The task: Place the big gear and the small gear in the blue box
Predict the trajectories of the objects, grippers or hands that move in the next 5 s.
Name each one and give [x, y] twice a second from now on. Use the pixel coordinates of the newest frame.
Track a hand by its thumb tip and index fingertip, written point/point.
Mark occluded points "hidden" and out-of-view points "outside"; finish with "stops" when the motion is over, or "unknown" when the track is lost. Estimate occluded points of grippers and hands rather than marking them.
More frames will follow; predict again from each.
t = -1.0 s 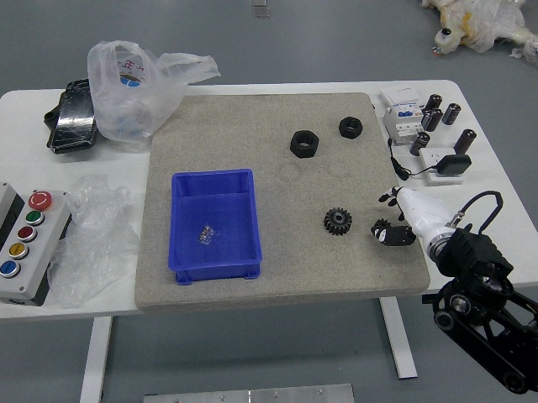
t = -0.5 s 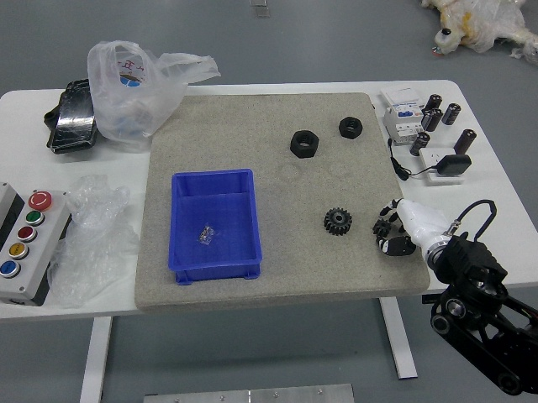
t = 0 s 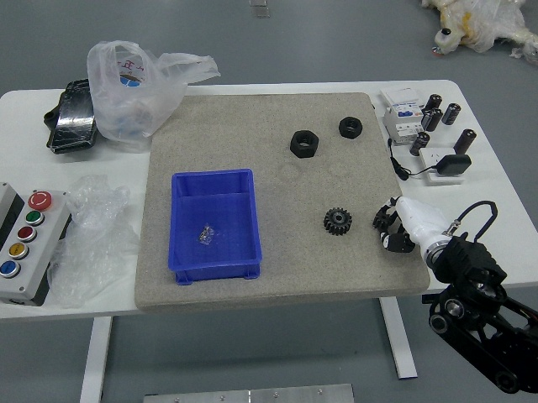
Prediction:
small black gear: [382, 222] [337, 184] [254, 169] [229, 185] [241, 226] stops
white and black robot hand: [382, 231]/[378, 214] [339, 195]/[335, 174] [256, 180]/[250, 159] [232, 196]/[224, 173] [230, 217]/[216, 187] [236, 204]/[224, 174] [329, 176]/[330, 146] [334, 236]/[343, 197] [330, 242]/[336, 201] [329, 240]/[336, 200] [333, 236]/[333, 204]

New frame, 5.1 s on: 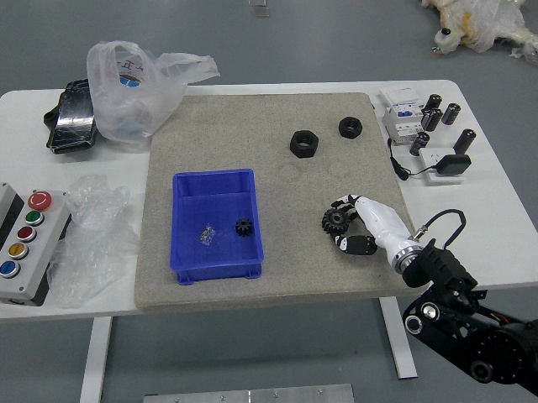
big black gear: [335, 222] [299, 187] [227, 173] [216, 192] [215, 196] [214, 217] [217, 206] stops
small clear plastic piece: [208, 235] [208, 235] [208, 235] [208, 235] [208, 235] [196, 238] [187, 246] stops
white and black robot hand: [334, 235]/[332, 205] [298, 201]/[294, 170] [231, 191]/[217, 155] [221, 210]/[206, 174] [217, 212]/[207, 178] [224, 215]/[211, 180] [231, 203]/[218, 149] [279, 144]/[288, 97] [381, 123]/[389, 97] [436, 125]/[444, 86] [463, 126]/[470, 85]

